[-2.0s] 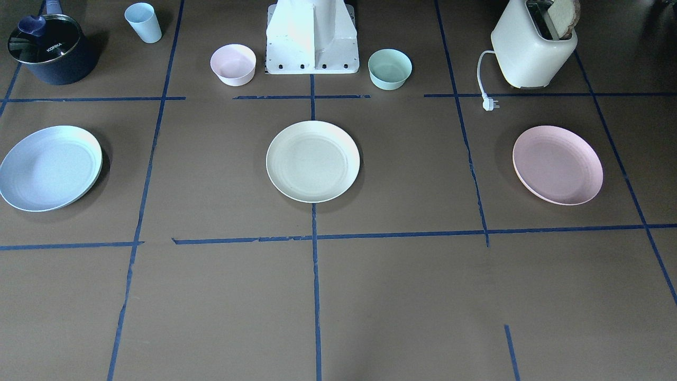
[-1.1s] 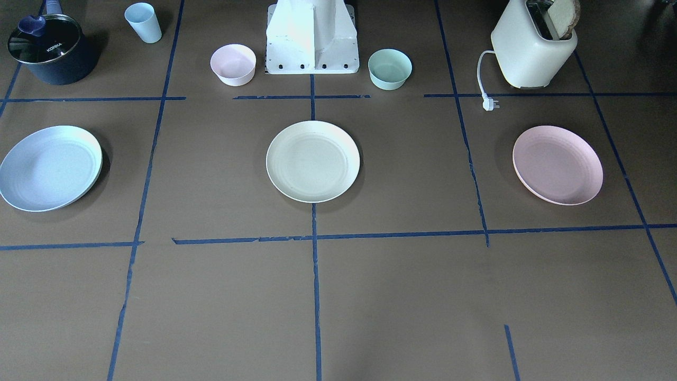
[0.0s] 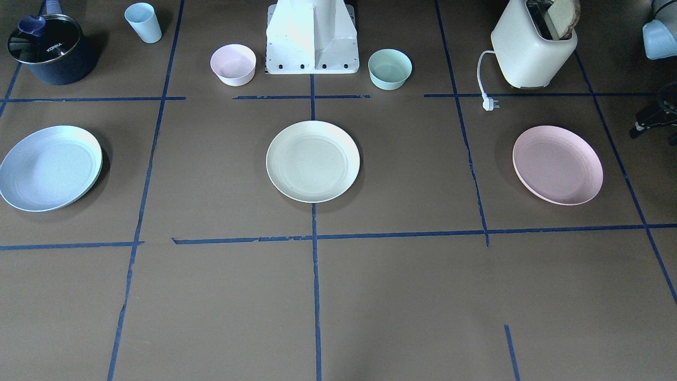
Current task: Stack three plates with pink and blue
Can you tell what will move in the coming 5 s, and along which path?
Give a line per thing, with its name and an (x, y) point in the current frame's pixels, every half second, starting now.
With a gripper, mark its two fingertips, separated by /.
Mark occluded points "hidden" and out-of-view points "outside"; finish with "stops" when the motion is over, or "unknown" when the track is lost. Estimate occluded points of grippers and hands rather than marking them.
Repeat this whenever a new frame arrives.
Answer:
pink plate: (557, 165) (557, 165) (557, 165) (549, 163) (535, 161) (456, 162) (387, 162) (334, 157) (313, 157) (310, 158) (308, 160)
robot's left gripper: (669, 143)/(633, 136) (624, 157)/(595, 154) (606, 162)/(579, 159) (592, 164)/(579, 163) (574, 160)/(571, 159) (521, 159)/(520, 159) (413, 160)/(411, 160) (364, 155)/(362, 155) (352, 151)/(350, 151) (363, 154)/(346, 152) (448, 180)/(414, 172)

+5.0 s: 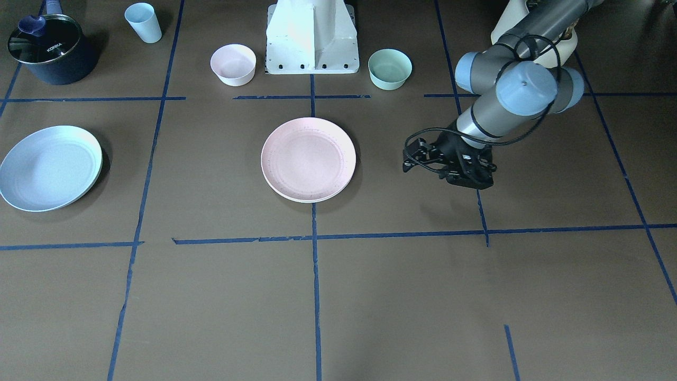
light blue plate: (50, 168) (50, 168) (50, 168) (50, 168) (50, 168) (50, 168) (50, 168) (62, 162) (104, 167) (163, 177) (213, 170)
robot's left gripper: (438, 177)/(405, 171) (584, 174)/(545, 162) outside/(666, 114) outside stops
robot's right gripper: outside outside outside outside (16, 171)/outside (25, 170)/outside (29, 169)/(12, 171) (28, 166)/(24, 166) (40, 164)/(39, 165) (116, 176)/(115, 176) (200, 162)/(198, 162)

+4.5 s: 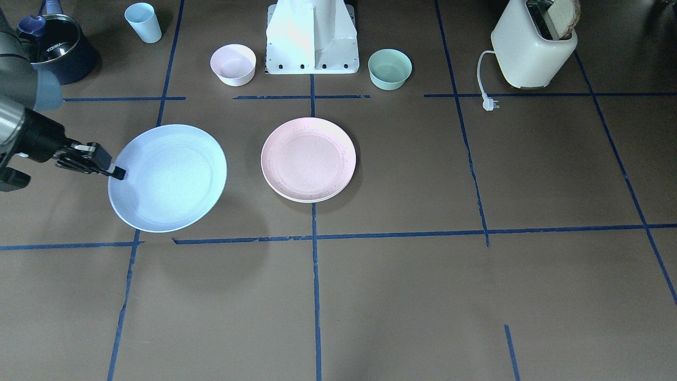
light blue plate: (167, 178) (216, 169) (266, 161) (307, 154) stops
robot's right gripper: (122, 176)/(120, 176) (205, 160)/(203, 161) (259, 149)/(257, 149) (267, 147)/(263, 148) (252, 160)/(226, 162) (140, 192)/(96, 196) outside outside outside stops

